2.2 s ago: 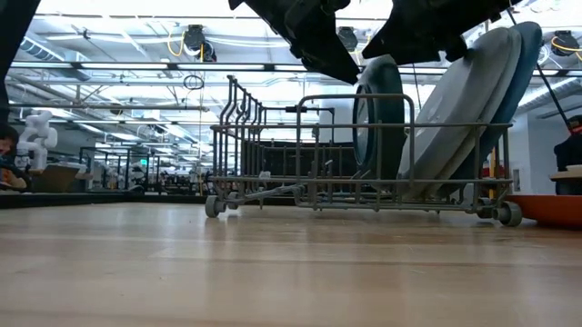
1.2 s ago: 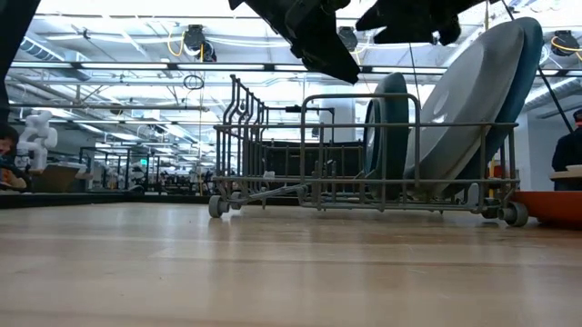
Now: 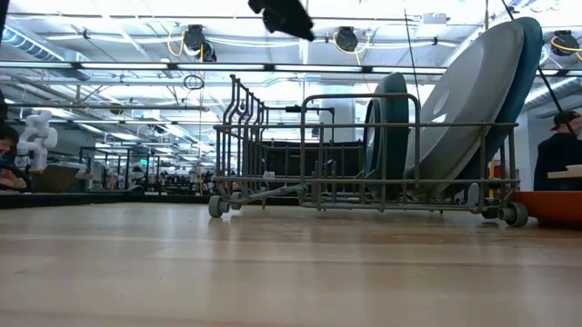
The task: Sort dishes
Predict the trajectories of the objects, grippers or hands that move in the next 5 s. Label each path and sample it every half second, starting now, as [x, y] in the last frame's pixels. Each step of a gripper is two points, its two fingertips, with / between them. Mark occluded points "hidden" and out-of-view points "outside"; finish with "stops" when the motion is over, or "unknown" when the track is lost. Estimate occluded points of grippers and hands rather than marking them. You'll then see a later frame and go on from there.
robot's left gripper: [313, 38]/[312, 27] [334, 43]/[331, 32] outside outside outside outside outside outside outside stops

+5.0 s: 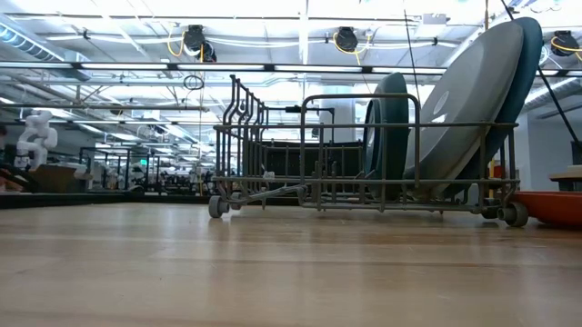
small dark gray plate: hidden hidden hidden [565, 188] [519, 109] [415, 42] [316, 22] [301, 49] [315, 62] [326, 74] [331, 90]
robot's left gripper: outside outside outside outside outside outside outside outside outside [291, 17]/[293, 18] [305, 58]/[308, 58]
robot's right gripper: outside outside outside outside outside outside outside outside [311, 2]/[311, 2] [317, 25]/[317, 25] [316, 36]/[316, 36]

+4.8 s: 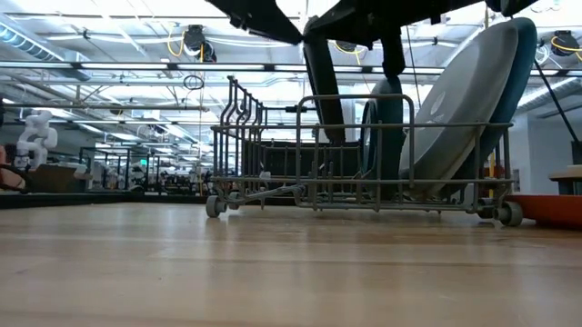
small dark gray plate: [324, 82] [343, 103] [342, 107] [338, 108] [334, 104] [340, 114] [347, 125] [349, 125] [351, 128] [350, 132] [350, 134]
small teal plate: [382, 137] [390, 140] [408, 145] stops
robot's left gripper: [299, 41]/[302, 40] [313, 68]/[317, 68] [311, 63]/[315, 68] [304, 24]/[293, 33] [313, 37]/[300, 46] [332, 55]/[320, 65] [344, 66]/[334, 76] [344, 72]/[334, 81] [339, 74]/[330, 83] [335, 77]/[327, 85] [328, 84]/[321, 91]
robot's right gripper: [312, 34]/[312, 34] [323, 55]/[323, 55] [323, 62]/[324, 63] [322, 61]/[322, 61] [317, 53]/[317, 53] [321, 62]/[321, 62] [327, 80]/[330, 83] [320, 68]/[331, 85] [343, 45]/[352, 60] [353, 56]/[359, 68] [358, 50]/[358, 50]

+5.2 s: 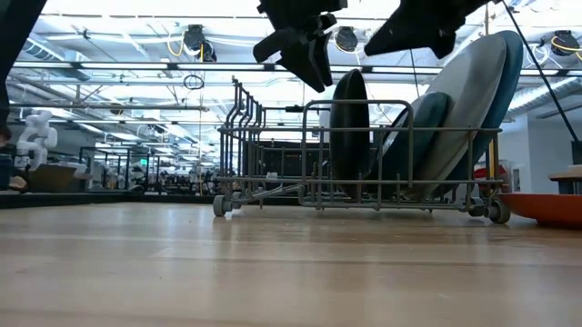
small dark gray plate: [350, 134] [350, 134] [350, 132] [351, 129] [352, 124] [357, 114] [357, 113] [353, 114] [350, 114] [356, 112] [347, 104]
robot's left gripper: [329, 84]/[322, 91] [329, 88]/[323, 93] [331, 100]/[325, 104] [342, 95]/[336, 99] [340, 94]/[334, 98] [338, 86]/[331, 90] [337, 84]/[330, 88] [329, 86]/[321, 91] [322, 87]/[313, 92] [325, 85]/[316, 90] [319, 76]/[308, 82]
robot's right gripper: [364, 49]/[364, 49] [370, 51]/[370, 51] [364, 93]/[364, 93] [351, 91]/[351, 91] [343, 82]/[343, 82] [335, 72]/[335, 72] [330, 70]/[330, 70] [321, 81]/[321, 81] [315, 79]/[315, 79] [322, 85]/[322, 85] [315, 74]/[315, 74]

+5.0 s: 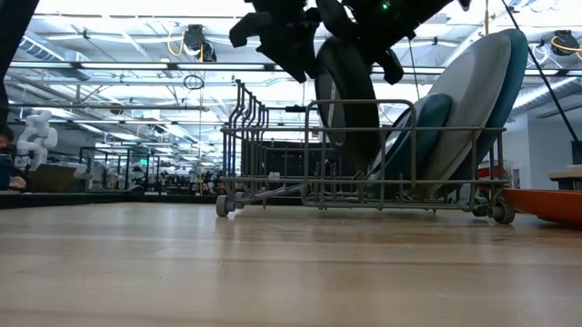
small dark gray plate: [347, 104] [346, 111] [344, 119] [346, 126] [349, 126] [344, 126] [340, 123] [339, 122] [333, 128] stops
small teal plate: [409, 145] [409, 145] [409, 145] [410, 147] [412, 146] [404, 144] [398, 141] stops
gray wire dish rack: [363, 161] [363, 161] [363, 161] [363, 161] [363, 161] [353, 160] [343, 159] stops
large light gray plate: [459, 116] [459, 116] [459, 116] [462, 117] [462, 117] [454, 113] [447, 109] stops
large teal plate: [479, 114] [479, 114] [479, 114] [481, 114] [481, 114] [476, 109] [470, 105] stops
robot's left gripper: [319, 76]/[308, 82] [314, 78]/[301, 84] [323, 86]/[309, 92] [335, 83]/[322, 89] [343, 86]/[332, 92] [339, 90]/[328, 95] [338, 92]/[327, 97] [336, 91]/[326, 95] [323, 98]/[313, 102] stops
robot's right gripper: [315, 74]/[315, 74] [311, 79]/[311, 79] [321, 88]/[321, 88] [337, 106]/[337, 106] [344, 110]/[345, 111] [337, 105]/[348, 105] [339, 102]/[348, 95] [338, 92]/[345, 83] [326, 88]/[336, 79] [343, 105]/[351, 98] [356, 47]/[359, 47]

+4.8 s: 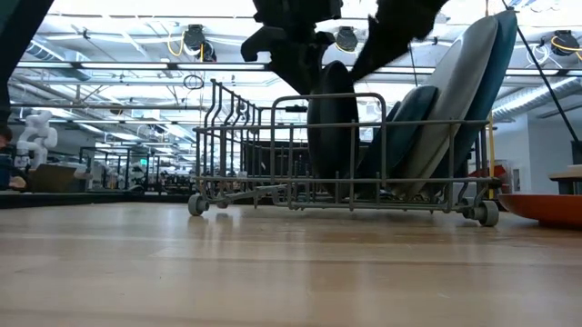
small dark gray plate: [333, 129] [333, 129] [366, 134] stops
orange plate: [557, 210] [557, 210] [557, 210] [557, 210] [557, 210] [557, 210] [557, 210] [557, 210] [533, 142] [510, 74] [491, 20]
robot's left gripper: [322, 96]/[312, 100] [318, 98]/[309, 100] [357, 73]/[358, 71] [325, 57]/[325, 56] [281, 31]/[279, 25] [253, 88]/[253, 83] [264, 92]/[265, 84] [272, 74]/[271, 64] [279, 62]/[278, 52] [280, 59]/[280, 50] [285, 6]/outside
robot's right gripper: [346, 80]/[351, 75] [382, 24]/[382, 24] [394, 13]/[394, 13] outside outside outside outside outside outside outside outside

